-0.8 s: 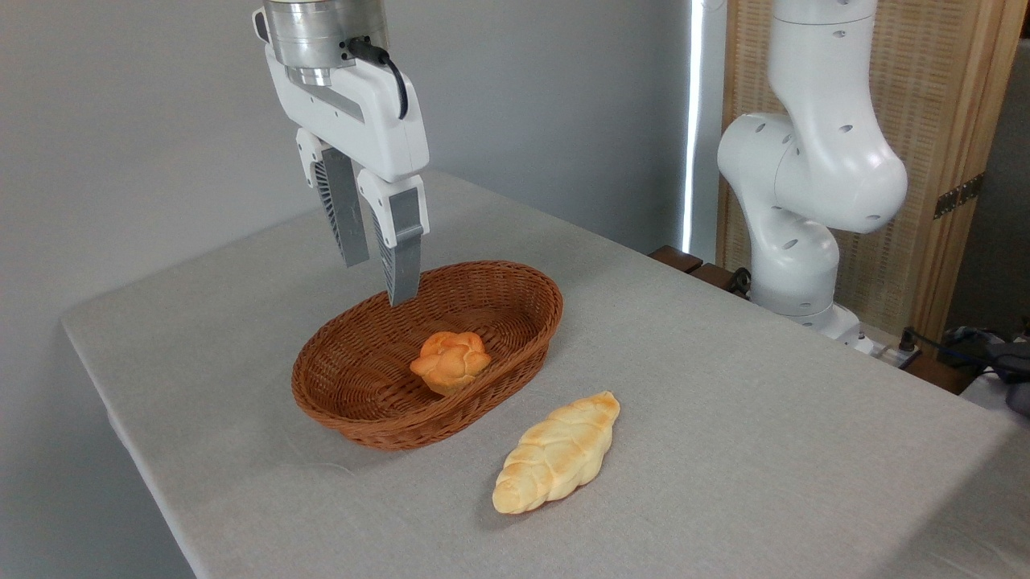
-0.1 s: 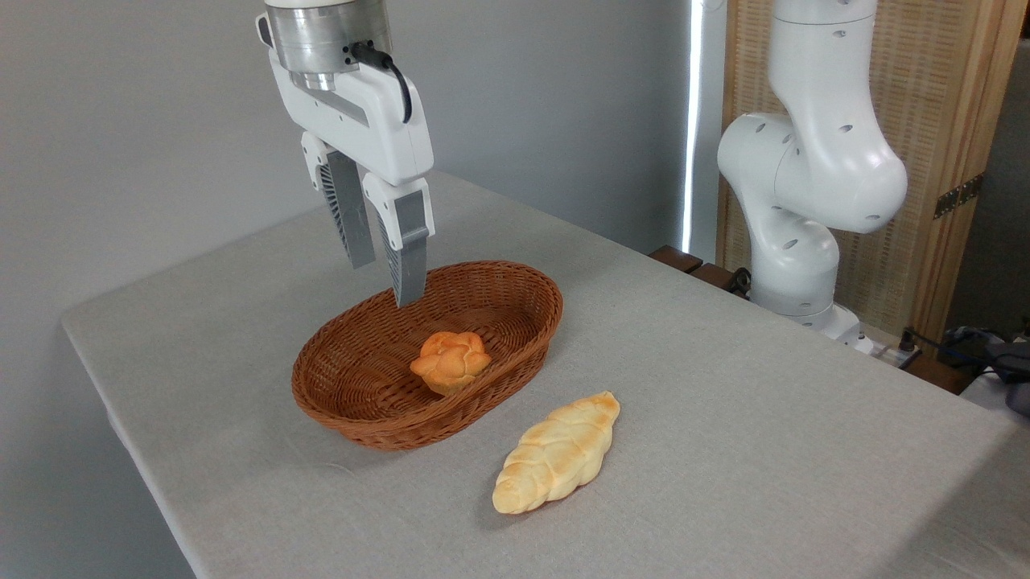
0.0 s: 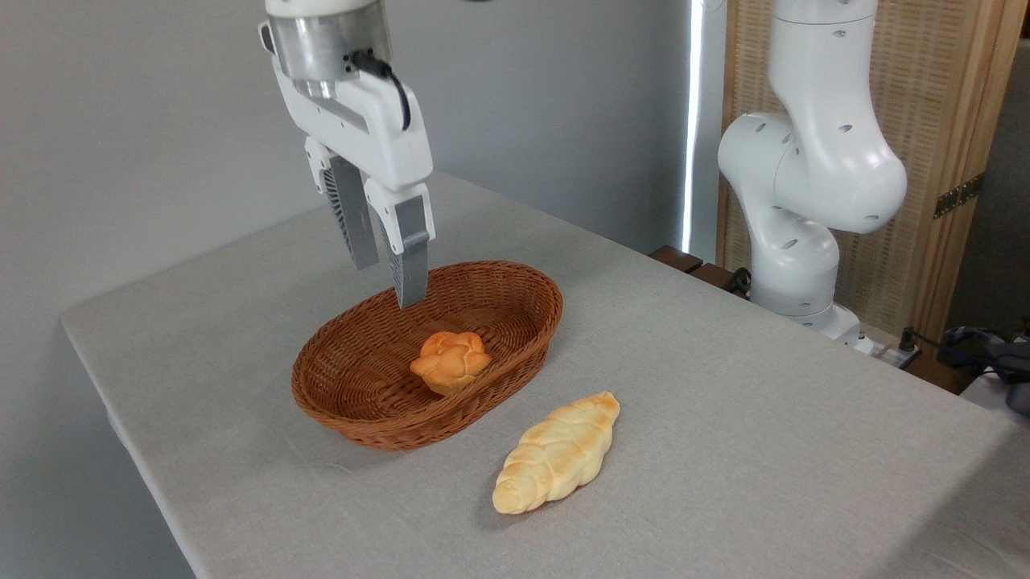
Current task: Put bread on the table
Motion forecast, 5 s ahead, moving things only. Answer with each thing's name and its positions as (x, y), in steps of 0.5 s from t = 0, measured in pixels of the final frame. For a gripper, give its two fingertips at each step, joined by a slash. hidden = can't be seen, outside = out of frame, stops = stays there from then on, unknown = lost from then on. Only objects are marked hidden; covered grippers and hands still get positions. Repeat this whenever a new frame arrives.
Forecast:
round orange-topped bread bun: (451, 362) (451, 362) (451, 362) (448, 363) (448, 363) (450, 363) (452, 363) (456, 364) (462, 365) (468, 366) (495, 387)
white robot gripper with gray fingers: (412, 304)/(367, 267) (415, 331)/(386, 296) (446, 346)/(428, 314) (446, 364)/(432, 331) (447, 371)/(435, 340) (450, 369)/(440, 344) (453, 367)/(444, 348) (457, 366)/(450, 348) (462, 365)/(457, 346) (466, 364)/(464, 345) (494, 384)/(505, 356)

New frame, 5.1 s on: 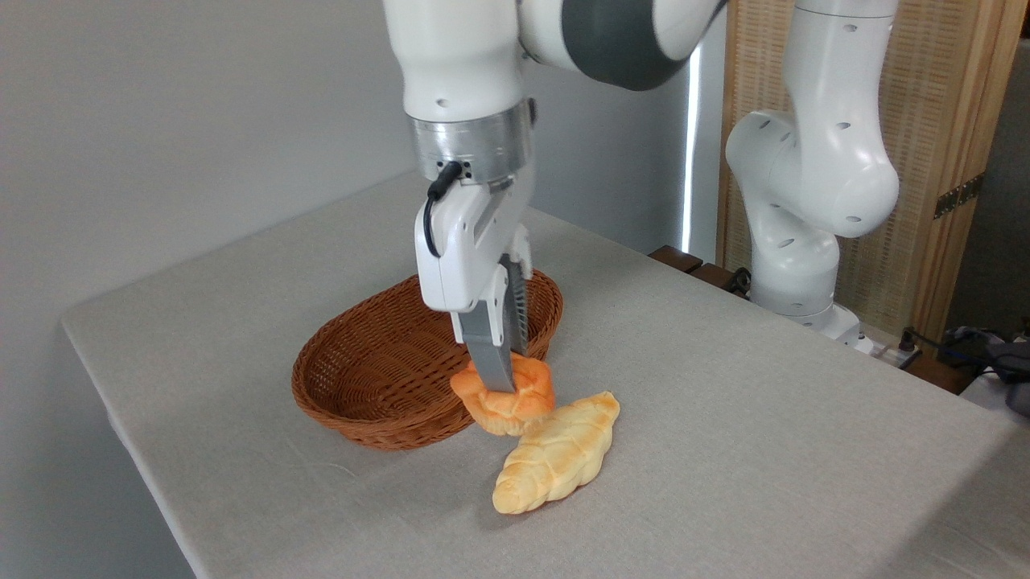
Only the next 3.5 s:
round orange-topped bread bun: (504, 394) (673, 484) (703, 521) stops
white robot gripper with gray fingers: (502, 391)/(518, 360) (565, 444)/(602, 405) (539, 426)/(565, 384) (455, 338)/(438, 299) (423, 315)/(369, 283) (414, 317)/(354, 280) (409, 298)/(356, 261) (427, 296)/(377, 261)

